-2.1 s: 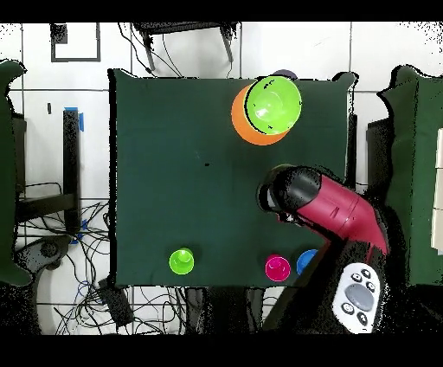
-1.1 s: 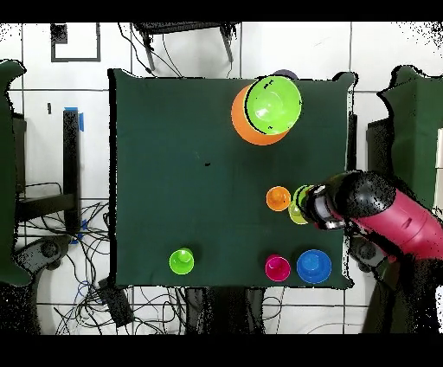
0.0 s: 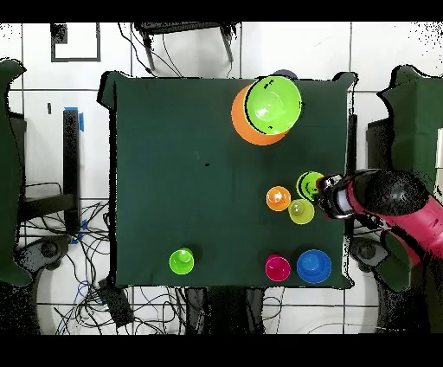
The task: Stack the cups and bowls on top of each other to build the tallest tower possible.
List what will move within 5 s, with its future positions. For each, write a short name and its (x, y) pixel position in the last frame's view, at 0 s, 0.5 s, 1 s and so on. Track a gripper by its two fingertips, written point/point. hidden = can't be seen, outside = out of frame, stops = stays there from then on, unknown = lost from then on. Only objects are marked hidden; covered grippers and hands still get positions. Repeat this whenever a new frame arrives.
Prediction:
lime green cup: (311, 186) (302, 186) (291, 188) (283, 193) (277, 198) (277, 204) (276, 208) (272, 204) (270, 201) (269, 203) (267, 200)
gripper: (318, 197)/(318, 197) (308, 198)/(308, 198) (297, 199)/(297, 199) (288, 204)/(288, 204) (282, 209)/(282, 209) (281, 215)/(281, 215) (281, 217)/(281, 217) (276, 214)/(276, 214) (274, 210)/(274, 210) stops

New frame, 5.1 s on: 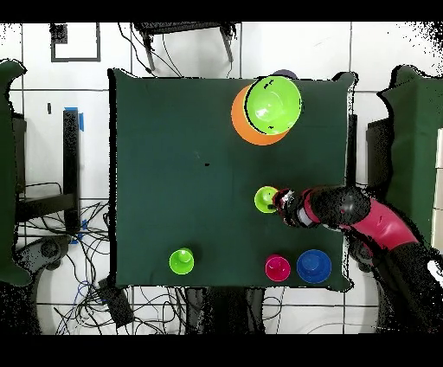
lime green cup: (267, 199) (280, 200) stops
gripper: (273, 206)/(275, 210) (274, 200)/(281, 211) (277, 199)/(285, 210) (284, 197)/(291, 208) (288, 181)/(295, 192) (289, 161)/(297, 172) (290, 163)/(298, 174) (299, 173)/(307, 185) (296, 185)/(304, 196) (290, 190)/(298, 201) (288, 189)/(296, 200)

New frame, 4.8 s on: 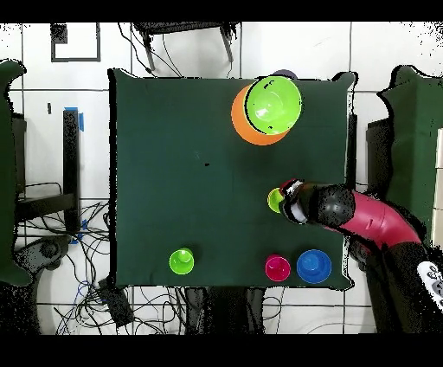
lime green cup: (281, 200) (281, 200) hidden hidden hidden hidden hidden hidden hidden hidden (292, 205)
gripper: (288, 190)/(297, 201) (286, 186)/(294, 197) (278, 180)/(286, 191) (279, 181)/(287, 191) (278, 185)/(286, 196) (273, 186)/(280, 197) (268, 190)/(275, 201) (277, 194)/(277, 194) (277, 194)/(277, 194) (278, 195)/(278, 195) (284, 195)/(284, 195)

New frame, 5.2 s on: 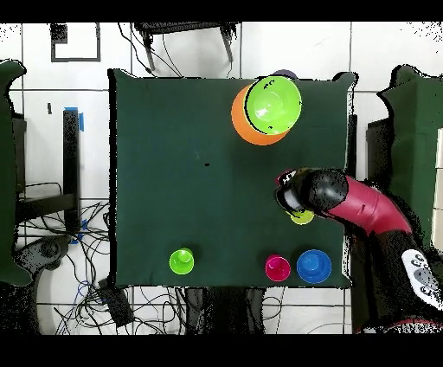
lime green cup: (299, 200) (314, 181) (318, 156) (315, 131) (309, 118) (294, 116) (283, 116) (282, 117) (284, 116) (286, 116) (283, 114)
gripper: (291, 189)/(291, 189) (305, 170)/(305, 170) (309, 144)/(309, 144) (306, 119)/(306, 119) (298, 105)/(298, 105) (283, 107)/(283, 107) (273, 110)/(273, 110) (273, 110)/(273, 110) (275, 108)/(275, 108) stops

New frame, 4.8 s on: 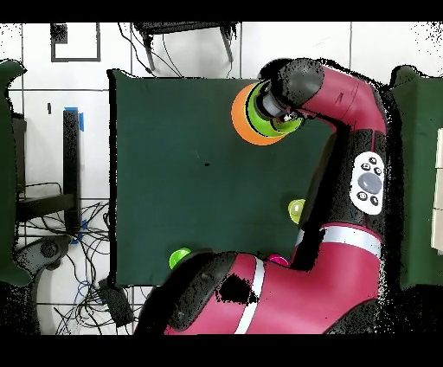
lime green cup: (286, 116) (280, 112) (277, 108) (276, 105) (275, 104) (270, 101) (269, 100) (269, 100) (268, 100) (268, 98) (269, 91)
green bowl: (274, 108) (273, 108) (274, 108) (274, 108) (274, 108) (274, 108) (273, 107) (272, 106) (272, 106) (271, 105) (270, 99)
gripper: (277, 107)/(277, 107) (271, 103)/(271, 103) (267, 95)/(267, 95) (270, 93)/(270, 93) (270, 92)/(270, 92) (261, 88)/(261, 88) (262, 87)/(262, 87) (262, 87)/(262, 87) (262, 88)/(262, 88) (263, 86)/(263, 86) (265, 75)/(265, 75)

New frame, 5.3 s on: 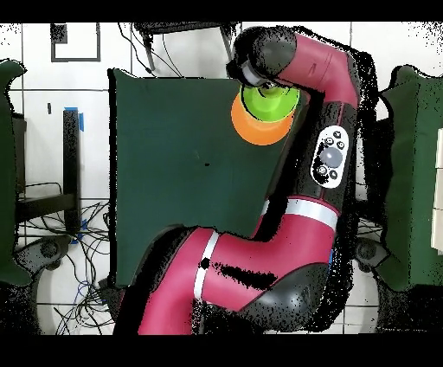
lime green cup: (271, 87) (271, 92) (271, 104) stops
gripper: (265, 71)/(265, 71) (264, 79)/(264, 79) (263, 99)/(263, 99) (265, 99)/(265, 99) (268, 95)/(268, 95) (270, 94)/(270, 94) (270, 94)/(270, 94) (270, 94)/(270, 94) (266, 89)/(272, 98) stops

